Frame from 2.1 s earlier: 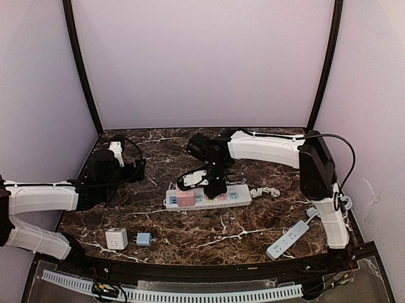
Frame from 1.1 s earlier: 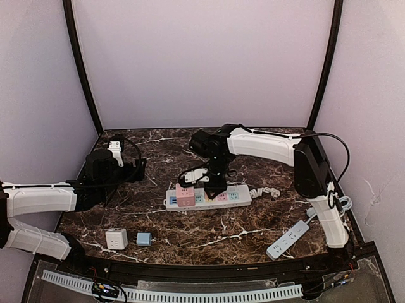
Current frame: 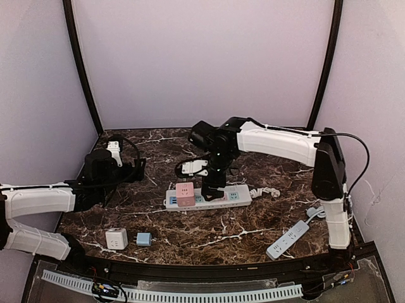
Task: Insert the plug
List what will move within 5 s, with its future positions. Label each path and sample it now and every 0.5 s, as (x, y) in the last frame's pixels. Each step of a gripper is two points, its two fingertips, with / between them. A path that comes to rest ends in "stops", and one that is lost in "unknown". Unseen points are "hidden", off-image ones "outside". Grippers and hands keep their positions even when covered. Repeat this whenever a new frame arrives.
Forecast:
white cube adapter: (116, 239) (116, 239) (116, 239) (116, 239) (116, 239) (116, 239) (117, 237) (133, 221) (163, 196) (205, 202) (225, 221)
robot's left gripper: (122, 160)/(145, 161) (113, 171)/(132, 164) (119, 185)/(140, 176) (100, 201)/(122, 196) (105, 225)/(129, 224) (104, 236)/(130, 237) (107, 238)/(125, 238) (113, 217)/(129, 219) (153, 189)/(168, 196) (209, 195)/(218, 208) (220, 223)/(224, 238)
robot's right gripper: (207, 200)/(208, 177) (211, 193)/(226, 169) (221, 192)/(241, 175) (225, 187)/(246, 170) (231, 179)/(252, 163) (232, 178)/(254, 163) (233, 181)/(254, 165) (234, 182)/(254, 167) (237, 180)/(255, 163) (249, 177)/(265, 159) (254, 174)/(271, 158)

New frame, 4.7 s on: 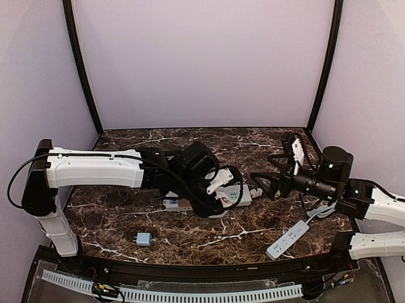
white cube adapter: (219, 205) (228, 230) (232, 232) (239, 231) (240, 230) (240, 229) (240, 229) (240, 228) (232, 215) (223, 203) (219, 199)
robot's left gripper: (214, 198)/(222, 213) (224, 226)/(228, 241) (224, 224)/(230, 249) (219, 225)/(225, 251) (231, 217)/(238, 242) (236, 219)/(243, 240) (234, 225)/(238, 240) (234, 224)/(238, 239) (226, 205)/(230, 222) (217, 197)/(221, 215) (214, 193)/(219, 212)
robot's right gripper: (251, 175)/(267, 158) (255, 174)/(272, 158) (252, 176)/(270, 161) (247, 178)/(266, 164) (254, 169)/(274, 158) (258, 168)/(277, 157) (259, 167)/(279, 157) (260, 167)/(280, 161) (259, 171)/(276, 170) (241, 190)/(259, 192) (219, 199)/(237, 199)

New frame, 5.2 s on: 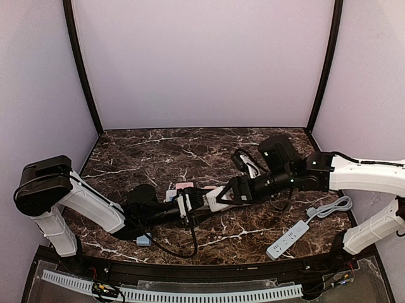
white cube adapter: (218, 199) (218, 199) (229, 180) (236, 184) (238, 187) stops
robot's left gripper: (214, 193)/(220, 211) (214, 193)/(219, 211) (202, 175)/(214, 208) (168, 154)/(187, 181) (154, 152)/(174, 170) (151, 151)/(172, 167) (150, 150)/(171, 167) (140, 149)/(163, 162) stops
robot's right gripper: (217, 200)/(233, 201) (216, 201)/(227, 201) (222, 183)/(235, 183) (230, 184)/(245, 183) (231, 187)/(245, 186) (231, 188)/(246, 187) (231, 187)/(246, 187) (230, 186)/(245, 186) (229, 188)/(244, 187) (228, 187)/(243, 186) (230, 189)/(245, 189)

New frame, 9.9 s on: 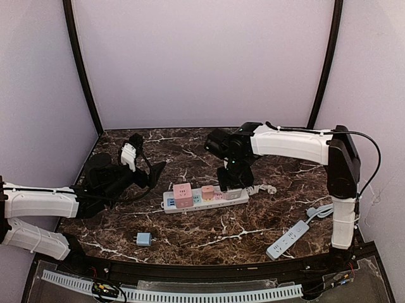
white power strip: (206, 198) (206, 198) (206, 198) (203, 196) (193, 179) (189, 170) stops
pink cube adapter: (183, 196) (184, 196) (184, 196) (182, 195) (171, 177) (169, 166) stops
small pink charger: (208, 193) (208, 193) (208, 192) (205, 190) (194, 173) (190, 163) stops
white cube adapter: (234, 188) (233, 188) (232, 187) (229, 185) (218, 168) (212, 158) stops
light blue power strip: (288, 240) (288, 240) (288, 240) (288, 240) (288, 240) (288, 240) (288, 240) (288, 240) (288, 240) (290, 238) (262, 228)
robot's left gripper: (142, 150)/(165, 163) (143, 150)/(165, 163) (143, 150)/(165, 163) (143, 150)/(165, 163) (143, 150)/(166, 164) (146, 150)/(168, 164) (161, 153)/(179, 170) (225, 184)/(235, 208) (270, 225)/(277, 250) (278, 238)/(283, 253) (266, 235)/(271, 245)
robot's right gripper: (225, 191)/(240, 188) (226, 190)/(241, 187) (225, 190)/(240, 187) (223, 188)/(238, 184) (210, 172)/(224, 169) (204, 160)/(220, 159) (215, 141)/(239, 142) (254, 154)/(279, 159) (275, 148)/(299, 158) (282, 149)/(305, 159) (279, 151)/(302, 160)

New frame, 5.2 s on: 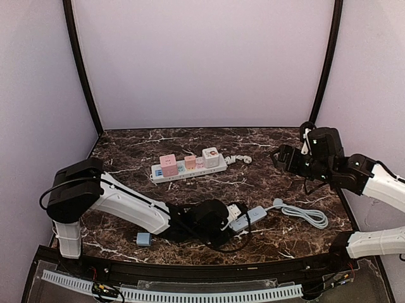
light blue power strip: (244, 222) (212, 219) (200, 217) stops
small blue charger: (144, 239) (144, 239) (144, 239) (144, 239) hidden hidden hidden hidden hidden hidden (164, 245)
robot's left gripper: (229, 225)/(235, 234) (194, 223)/(203, 230) (177, 222)/(199, 234) (145, 222)/(168, 235) (133, 229)/(154, 245) (146, 237)/(165, 251) (143, 250)/(164, 259) (146, 254)/(163, 263) (142, 245)/(159, 259) (151, 247)/(160, 256) (157, 244)/(165, 253)
robot's right gripper: (272, 154)/(294, 162) (261, 157)/(283, 162) (265, 159)/(287, 164) (270, 157)/(291, 163) (266, 163)/(287, 168) (265, 165)/(286, 169) (264, 166)/(285, 170) (266, 167)/(286, 170) (266, 168)/(286, 171) (266, 169)/(286, 172) (263, 172)/(283, 175)

